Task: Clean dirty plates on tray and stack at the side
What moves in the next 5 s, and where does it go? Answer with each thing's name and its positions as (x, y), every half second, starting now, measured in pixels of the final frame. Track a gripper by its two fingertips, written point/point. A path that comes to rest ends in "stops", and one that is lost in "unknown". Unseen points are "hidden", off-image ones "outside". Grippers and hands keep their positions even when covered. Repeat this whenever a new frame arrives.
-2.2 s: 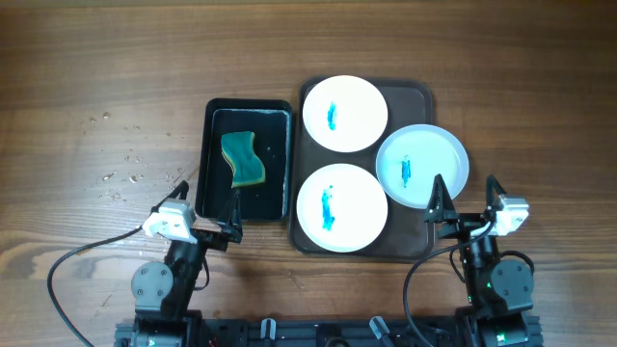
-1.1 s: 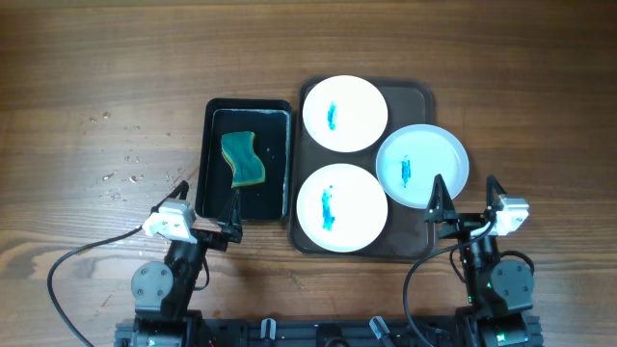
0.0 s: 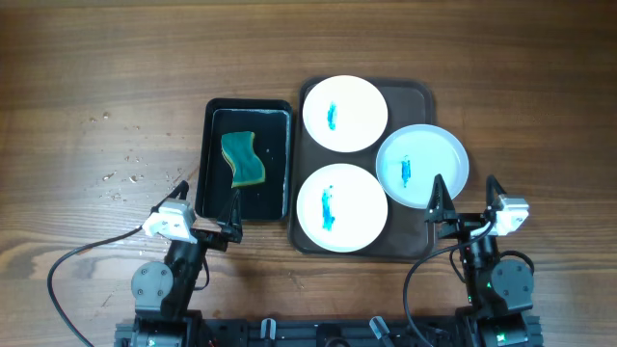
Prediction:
green and yellow sponge: (243, 159) (243, 159) (243, 159) (243, 159) (243, 159) (245, 163) (246, 174) (248, 178) stops
black water tub: (245, 159) (245, 159) (245, 159) (245, 159) (245, 159) (245, 159) (244, 167) (244, 173) stops
robot's left gripper: (187, 183)/(234, 190) (191, 183)/(237, 191) (200, 184)/(243, 194) (200, 187)/(243, 190) (204, 176)/(247, 160) (230, 175)/(249, 168) (228, 189)/(250, 180) (236, 159)/(239, 157) (226, 168)/(253, 159) (227, 177)/(256, 167) (239, 186)/(282, 175)
robot's right gripper: (439, 176)/(487, 176) (439, 175)/(487, 176) (415, 186)/(458, 176) (404, 194)/(448, 175) (385, 164)/(425, 162) (363, 200)/(394, 195) (364, 198)/(394, 194) (363, 195)/(394, 191) (366, 194)/(398, 191) (365, 192)/(402, 190) (361, 191)/(406, 191)

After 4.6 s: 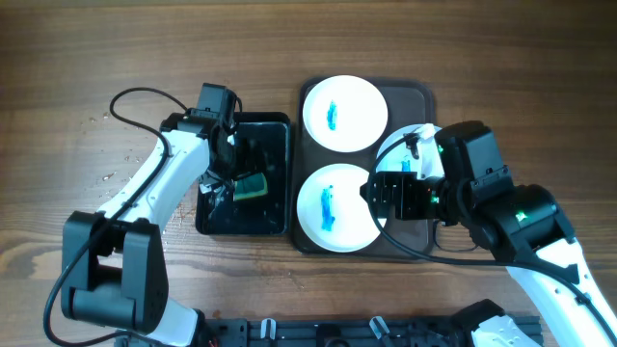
green and yellow sponge: (248, 179) (248, 179) (248, 179) (249, 179) (252, 178) (266, 179) (315, 193) (312, 192) (325, 194) (336, 197) (311, 196)
white plate: (341, 207) (341, 207) (341, 207) (341, 207) (341, 207) (336, 203) (334, 201) (335, 199) stops
robot's left gripper: (224, 181)/(264, 167) (242, 187)/(285, 177) (230, 181)/(265, 169) (248, 173)/(249, 173) (248, 173)/(248, 173) (266, 174)/(266, 174) (330, 191)/(331, 191) (303, 192)/(303, 192) (338, 188)/(338, 188) (337, 207)/(338, 207) (312, 191)/(312, 191)
robot's right gripper: (362, 191)/(405, 191) (361, 191)/(405, 191) (361, 193)/(405, 193) (372, 205)/(406, 206) (372, 209)/(391, 210) (375, 203)/(376, 203) stops

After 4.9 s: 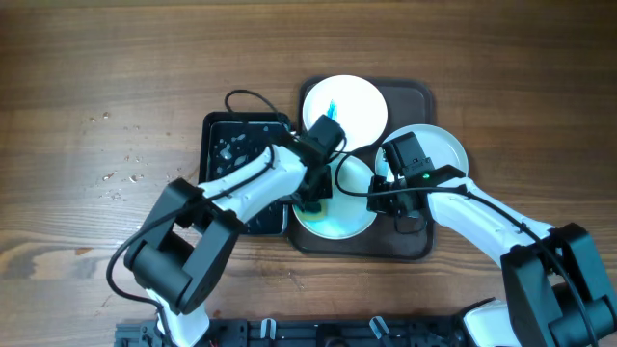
green and yellow sponge: (311, 196) (311, 195) (311, 194) (315, 193) (336, 191) (358, 188) (329, 183) (321, 173) (332, 166) (306, 173) (252, 181)
white plate: (335, 196) (334, 195) (334, 194) (334, 193) (334, 191) (334, 188) (334, 186) (335, 183) (334, 183) (332, 190) (331, 198)
white plate with blue smear: (345, 114) (345, 114) (345, 114) (345, 113) (346, 109) (347, 105) (348, 104) (348, 102) stops
robot's left gripper: (310, 194)/(310, 194) (350, 183)/(351, 183) (352, 206)/(352, 206) (305, 187)/(305, 187) (343, 172)/(343, 172) (361, 196)/(361, 196) (307, 186)/(308, 186) (323, 166)/(323, 166) (339, 156)/(339, 156) (315, 183)/(315, 183) (251, 174)/(251, 174)

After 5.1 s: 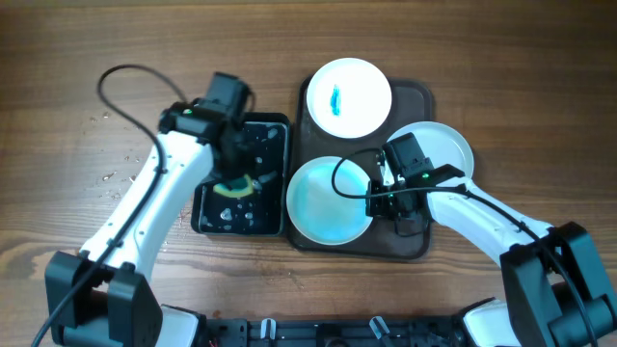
green and yellow sponge: (234, 177) (232, 196) (231, 193) hidden (230, 192) stops
white plate: (330, 200) (332, 184) (280, 166) (240, 154) (247, 143) stops
robot's left gripper: (234, 171)/(234, 171) (211, 193)/(244, 181) (166, 186)/(209, 158) (157, 190)/(201, 162) stops
robot's right gripper: (372, 209)/(372, 209) (378, 181)/(379, 181) (315, 136)/(316, 136) (282, 148)/(282, 148) (285, 138)/(285, 138) stops

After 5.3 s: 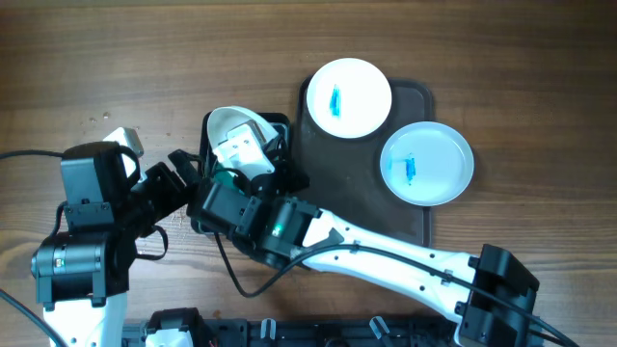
white plate: (245, 142) (345, 121) (445, 100) (469, 139) (492, 177) (483, 174) stops
pale blue plate with blue smear: (427, 164) (427, 164) (427, 164) (427, 164) (427, 164) (425, 164) (425, 164) (425, 164) (424, 164) (395, 171) (357, 182)
robot's right gripper: (279, 137)/(280, 137) (315, 124)/(316, 124) (495, 121)/(495, 121) (582, 195)/(582, 196) (516, 213)/(516, 213) (499, 176)/(516, 193) (455, 149)/(479, 158) (454, 162)/(484, 172) (466, 172)/(467, 172) (440, 165)/(440, 165) (398, 186)/(399, 186)

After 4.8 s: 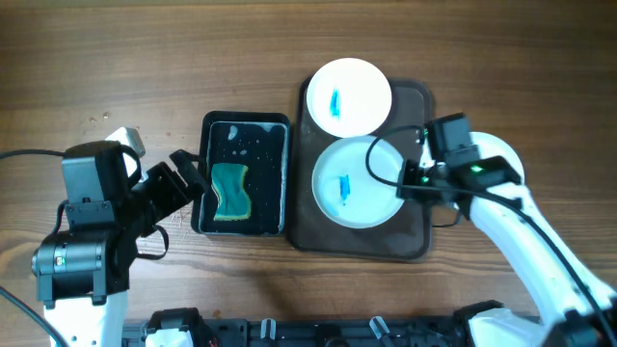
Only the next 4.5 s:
robot's left gripper: (158, 189)/(202, 162) (158, 189)/(202, 162) (158, 189)/(201, 161) (165, 188)/(208, 161) (183, 191)/(223, 165) (214, 200)/(250, 189) (225, 208)/(246, 201) (232, 200)/(257, 194) (233, 173)/(241, 171) (213, 184)/(252, 176)
robot's right gripper: (406, 187)/(406, 187) (398, 187)/(398, 187) (404, 192)/(405, 192) (395, 174)/(418, 179) (395, 166)/(419, 170) (396, 172)/(420, 174) (396, 178)/(420, 180) stops

